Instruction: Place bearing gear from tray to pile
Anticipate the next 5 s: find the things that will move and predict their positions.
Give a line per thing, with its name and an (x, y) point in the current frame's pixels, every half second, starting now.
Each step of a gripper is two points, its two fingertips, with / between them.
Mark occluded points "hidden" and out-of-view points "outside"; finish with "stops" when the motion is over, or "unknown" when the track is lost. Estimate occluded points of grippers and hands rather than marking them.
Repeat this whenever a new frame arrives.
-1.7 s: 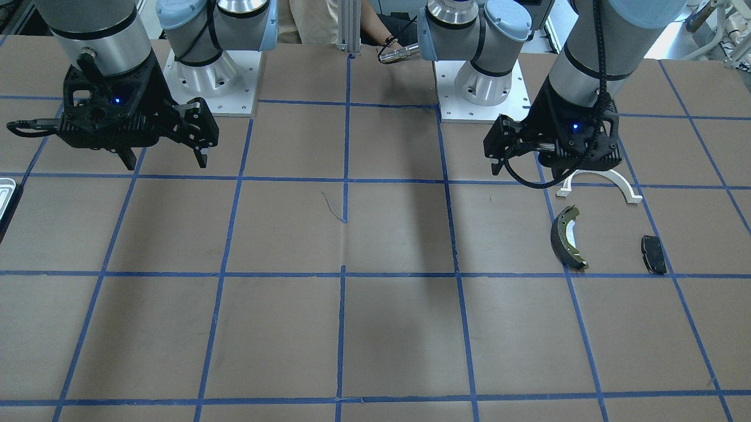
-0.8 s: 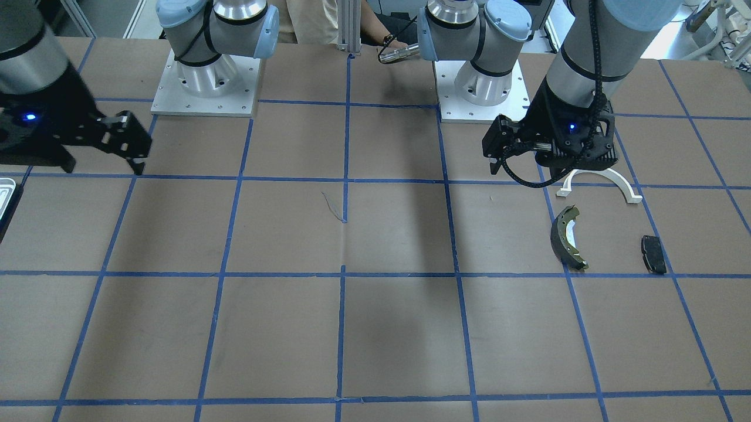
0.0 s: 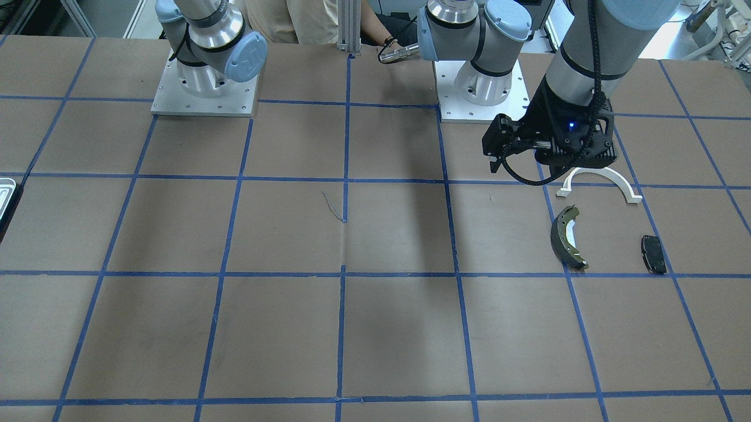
robot's right gripper: outside outside outside outside outside outside outside outside (31, 291)/(16, 292) (216, 287)/(203, 287) (329, 254)/(317, 254)

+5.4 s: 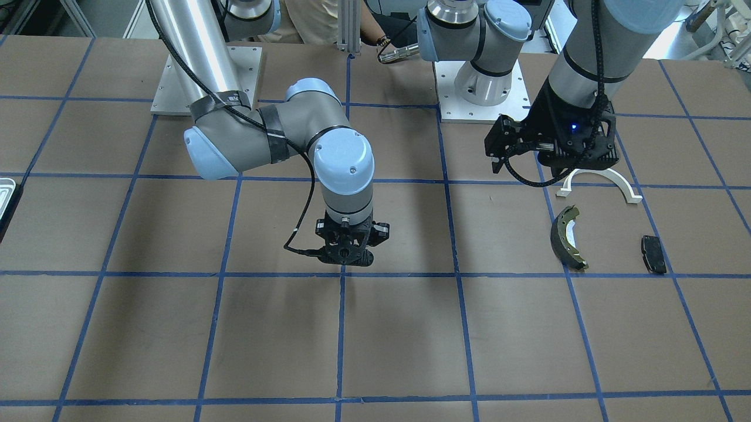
robot's left gripper: (549, 174)/(496, 170) (549, 173)/(496, 169) (545, 193)/(493, 190) (483, 229)/(433, 228) (419, 250)/(373, 248) (395, 258)/(354, 255) (385, 264)/(347, 260) (376, 265)/(354, 262) (370, 262)/(357, 261) (387, 267)/(373, 265) (478, 284)/(463, 283)
robot's right gripper: (359, 247)/(348, 246) (375, 253)/(348, 251) (295, 281)/(248, 277) (139, 298)/(86, 297) outside outside outside outside outside outside outside

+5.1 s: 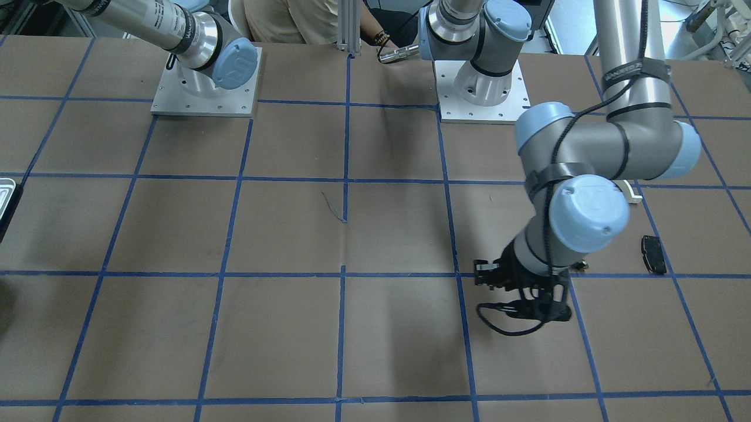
robot's left gripper: (500, 285)/(485, 285) (591, 271)/(577, 269) (631, 251)/(619, 250) (619, 245)/(607, 244) (606, 239)/(594, 238) (599, 237)/(587, 236) (610, 237)/(585, 235) (633, 237)/(596, 234) (653, 230)/(610, 226) (623, 227)/(575, 223) (560, 235)/(511, 229)
robot's right gripper: outside outside outside outside outside outside (109, 302)/(95, 303) (301, 270)/(289, 269) (359, 242)/(349, 241) (367, 240)/(348, 239) (305, 263)/(257, 261)

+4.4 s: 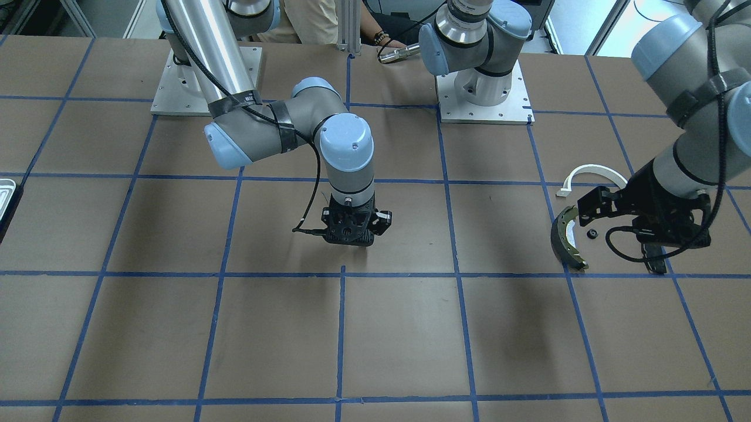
robot's left gripper: (632, 227)/(583, 222) (576, 234)/(528, 228) (484, 236)/(437, 229) (412, 237)/(370, 230) (388, 241)/(348, 234) (381, 243)/(346, 237) (376, 243)/(350, 239) (368, 242)/(358, 241) (403, 253)/(392, 252) (534, 262)/(521, 261) (637, 245)/(625, 245)
robot's right gripper: (367, 238)/(352, 237) (326, 260)/(281, 258) (228, 231)/(169, 228) (208, 178)/(146, 175) (202, 189)/(140, 185) (197, 188)/(135, 184) (202, 177)/(140, 174) stops

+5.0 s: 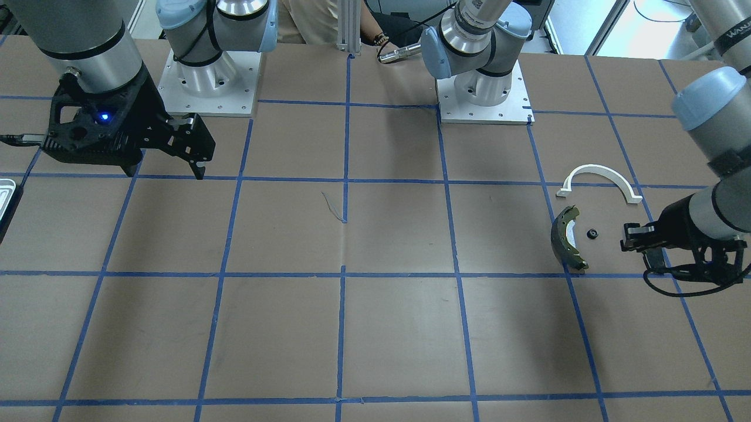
robot's left gripper: (632, 247)/(620, 246) (644, 232)/(633, 232) (624, 231)/(614, 231) (614, 229)/(605, 229) (613, 226)/(604, 226) (607, 225)/(598, 224) (608, 230)/(599, 230) (606, 233)/(597, 233) (617, 232)/(595, 232) (636, 233)/(608, 232) (653, 228)/(608, 227)

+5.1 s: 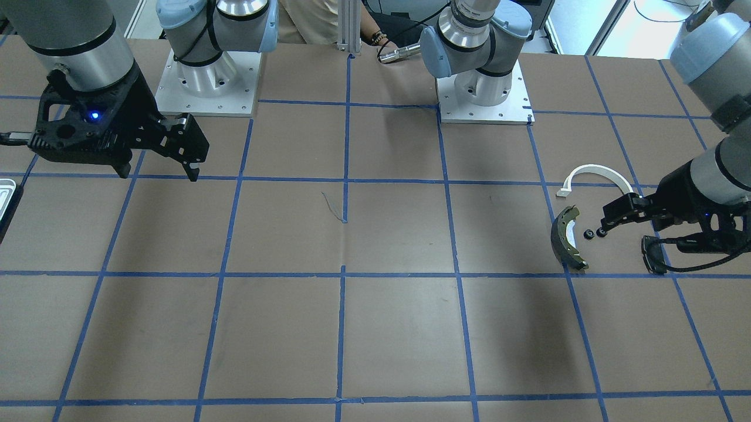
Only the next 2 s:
robot's left gripper: (650, 226)/(603, 226) (598, 209)/(543, 205) (541, 188)/(487, 186) (536, 172)/(482, 171) (552, 164)/(497, 163)

